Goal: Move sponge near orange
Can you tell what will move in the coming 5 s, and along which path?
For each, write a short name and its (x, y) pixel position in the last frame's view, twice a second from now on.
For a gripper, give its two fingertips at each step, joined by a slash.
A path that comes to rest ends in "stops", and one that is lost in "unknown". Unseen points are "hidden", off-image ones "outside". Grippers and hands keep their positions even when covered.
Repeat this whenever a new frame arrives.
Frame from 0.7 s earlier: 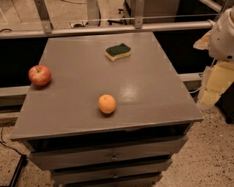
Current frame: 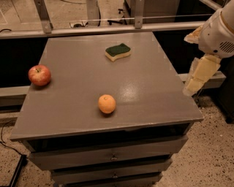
green and yellow sponge: (118, 52) (118, 52) (118, 52) (118, 52) (118, 52) (118, 52) (118, 52) (118, 52) (118, 52) (118, 50) (118, 47)
robot gripper: (186, 93)/(185, 39) (169, 81)/(171, 35) (151, 69)/(156, 30) (149, 68)/(154, 30) (144, 66)/(151, 29) (130, 61)/(140, 29) (121, 58)/(133, 31) (118, 59)/(130, 34) (116, 58)/(127, 38) (117, 56)/(124, 41) (118, 52)/(124, 39)

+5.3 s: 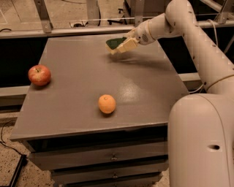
green and yellow sponge: (118, 45) (120, 49) (121, 57) (122, 70) (123, 79) (124, 82) (124, 83) (124, 83) stops
robot gripper: (118, 50)/(124, 37) (121, 55)/(125, 40) (122, 63)/(125, 46) (124, 76)/(125, 58) (126, 85)/(125, 66) (127, 88)/(125, 68) (128, 89)/(125, 69) (127, 90)/(124, 69) (127, 90)/(124, 69) (135, 97)/(128, 62) (143, 96)/(137, 56)

